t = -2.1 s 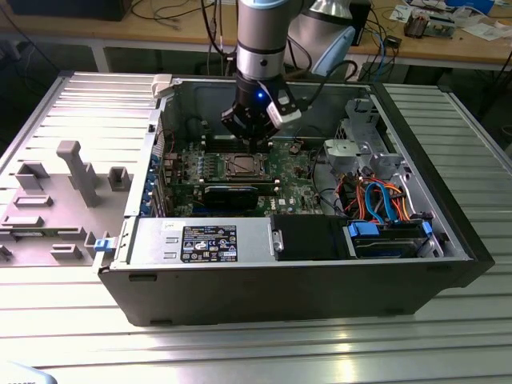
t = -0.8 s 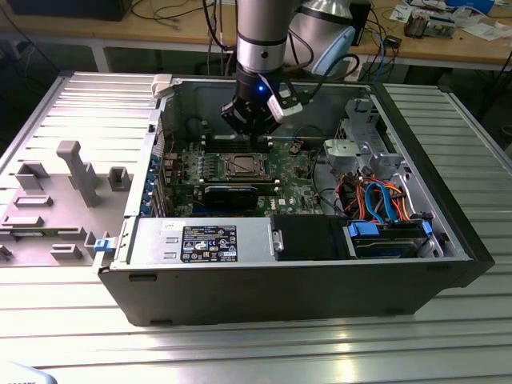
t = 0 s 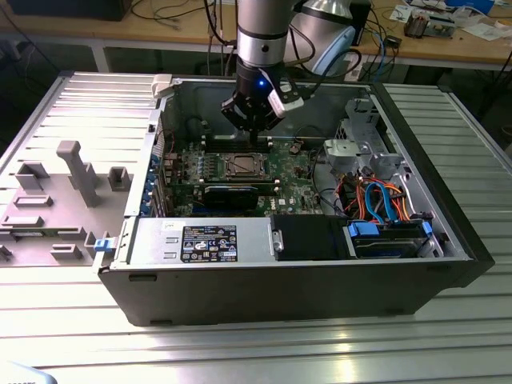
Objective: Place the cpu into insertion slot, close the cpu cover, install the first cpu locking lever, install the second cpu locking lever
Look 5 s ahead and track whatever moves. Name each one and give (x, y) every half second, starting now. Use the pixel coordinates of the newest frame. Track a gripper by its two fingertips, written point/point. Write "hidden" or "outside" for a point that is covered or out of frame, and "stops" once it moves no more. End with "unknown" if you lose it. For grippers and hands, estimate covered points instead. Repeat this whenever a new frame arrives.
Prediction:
gripper: (252, 145)/(252, 145) (252, 145)/(252, 145) (252, 145)/(252, 145) (252, 145)/(252, 145) (253, 146)/(252, 146) (252, 143)/(252, 143) (252, 138)/(252, 138) (252, 134)/(252, 134) (252, 135)/(252, 135) (252, 137)/(252, 137) (253, 139)/(252, 139)

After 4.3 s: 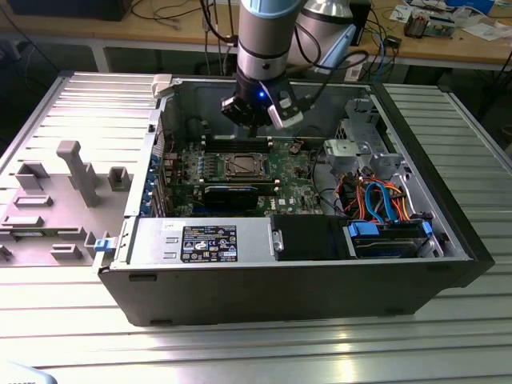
gripper: (252, 136)/(252, 136) (252, 138)/(252, 138) (253, 140)/(253, 140) (253, 143)/(253, 143) (254, 146)/(253, 146) (254, 149)/(254, 149) (254, 150)/(254, 150) (254, 154)/(254, 154) (254, 157)/(254, 157) stops

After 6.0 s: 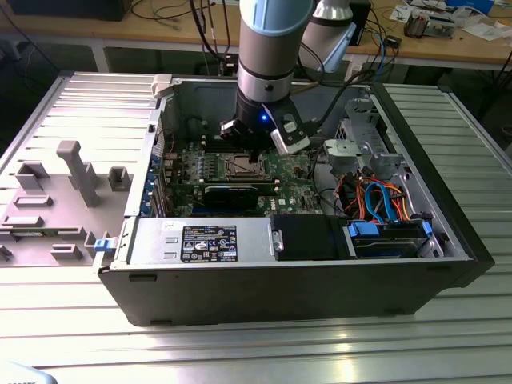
gripper: (254, 161)/(254, 161) (254, 161)/(253, 161) (252, 161)/(252, 161) (250, 162)/(250, 162) (246, 166)/(245, 166) (243, 168)/(243, 168) (241, 170)/(240, 170) (237, 172)/(236, 172) (234, 174)/(234, 174) stops

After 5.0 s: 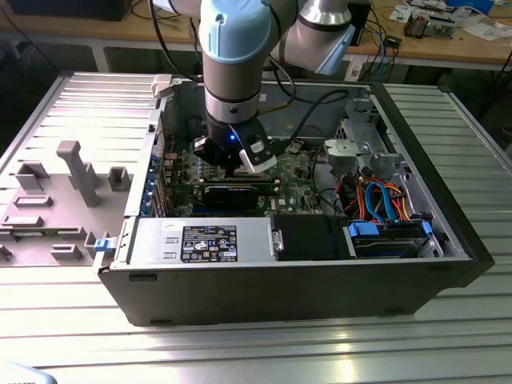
gripper: (230, 175)/(230, 175) (229, 176)/(229, 176) (228, 176)/(228, 176) (224, 177)/(223, 177) (222, 179)/(221, 179) (221, 179)/(221, 179) (221, 178)/(220, 178) (220, 179)/(220, 179) (220, 177)/(220, 177) stops

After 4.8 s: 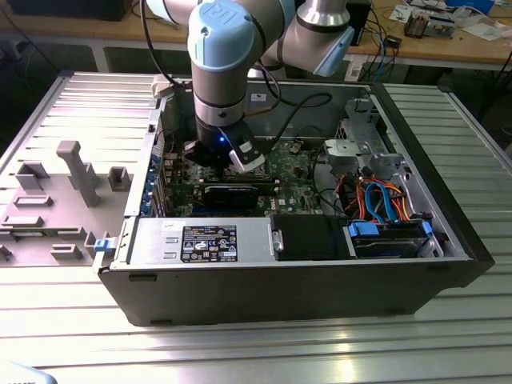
gripper: (220, 175)/(220, 175) (221, 175)/(221, 175) (223, 170)/(223, 170) (229, 168)/(229, 168) (240, 164)/(240, 164) (243, 160)/(243, 160) (243, 163)/(243, 163) (244, 162)/(244, 162) (245, 158)/(245, 158) (246, 153)/(245, 153) (245, 149)/(245, 149)

